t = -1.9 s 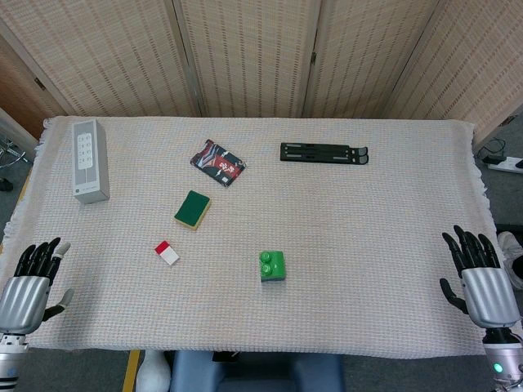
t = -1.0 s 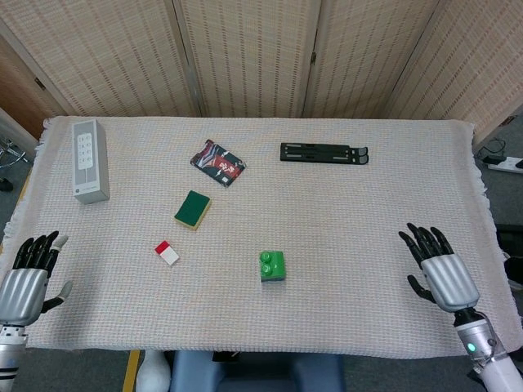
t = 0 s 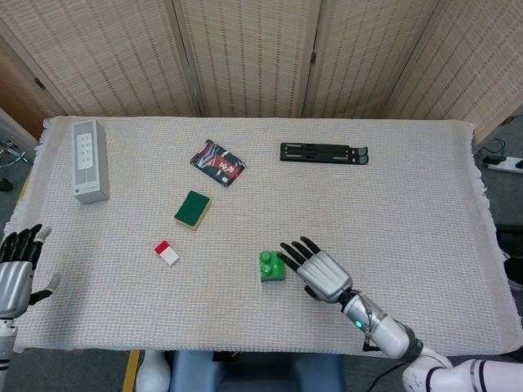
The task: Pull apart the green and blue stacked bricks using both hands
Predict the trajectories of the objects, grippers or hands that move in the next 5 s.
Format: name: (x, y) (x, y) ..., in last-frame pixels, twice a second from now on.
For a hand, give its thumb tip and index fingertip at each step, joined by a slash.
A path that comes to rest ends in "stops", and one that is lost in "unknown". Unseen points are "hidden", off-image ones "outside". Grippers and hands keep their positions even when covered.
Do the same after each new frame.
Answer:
green toy brick: (272, 265) (272, 265) (269, 264) (271, 264) (269, 263) (264, 260) (250, 259) (229, 265) (214, 273) (207, 279) (201, 282)
left robot hand: (59, 275)/(49, 229) (50, 274)/(37, 227) (50, 273)/(38, 227) (50, 273)/(39, 228) (51, 273)/(40, 229) (58, 275)/(50, 231) (80, 276)/(79, 236) (110, 275)/(113, 236) (142, 294)/(155, 255) (158, 298)/(173, 257) (169, 299)/(183, 259)
right robot hand: (306, 287)/(278, 255) (277, 283)/(250, 251) (269, 276)/(244, 243) (270, 275)/(248, 244) (269, 275)/(251, 252) (264, 273)/(250, 254) (252, 272)/(237, 252) (231, 278)/(216, 257) (216, 286)/(199, 266) (208, 292)/(191, 273) (201, 295)/(185, 276)

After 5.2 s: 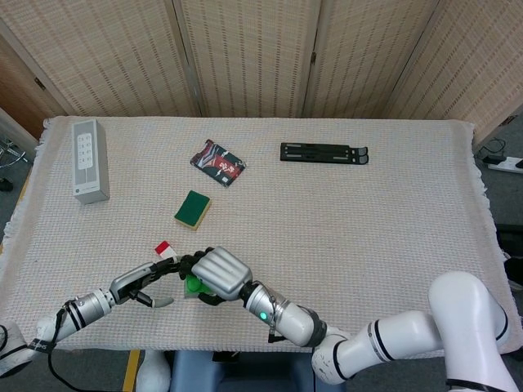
green toy brick: (199, 283) (197, 281) (192, 281) (191, 280) (191, 278) (191, 275) (190, 274) (211, 256) (282, 252) (301, 261) (306, 271)
blue toy brick: hidden hidden hidden hidden hidden hidden hidden (174, 258) (128, 238) (95, 240) (105, 244)
left robot hand: (172, 300)/(185, 260) (176, 302)/(186, 261) (182, 299)/(186, 262) (183, 297)/(186, 261) (184, 294)/(186, 259) (185, 292)/(186, 256) (182, 289)/(184, 254) (168, 275)/(172, 242) (120, 259)/(120, 221) (86, 260)/(86, 225) (88, 269)/(91, 227)
right robot hand: (199, 296)/(182, 277) (197, 294)/(181, 275) (192, 295)/(175, 276) (191, 294)/(175, 275) (191, 293)/(175, 274) (190, 291)/(176, 272) (190, 288)/(174, 269) (212, 271)/(197, 250) (281, 266)/(268, 246) (301, 273)/(289, 255) (307, 282)/(293, 261)

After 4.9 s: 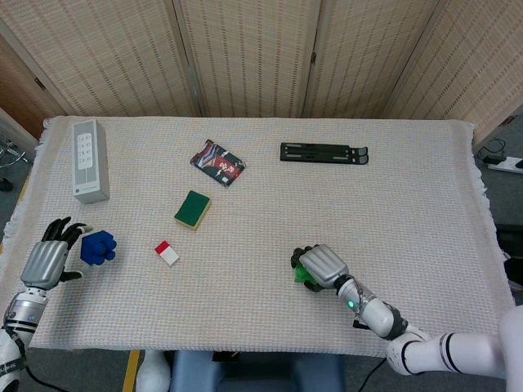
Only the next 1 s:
blue toy brick: (98, 247) (135, 233) (135, 233)
left robot hand: (89, 266)/(92, 229) (83, 278)/(91, 219) (74, 294)/(82, 233)
right robot hand: (306, 283)/(294, 265) (311, 281)/(287, 245) (374, 274)/(360, 234)

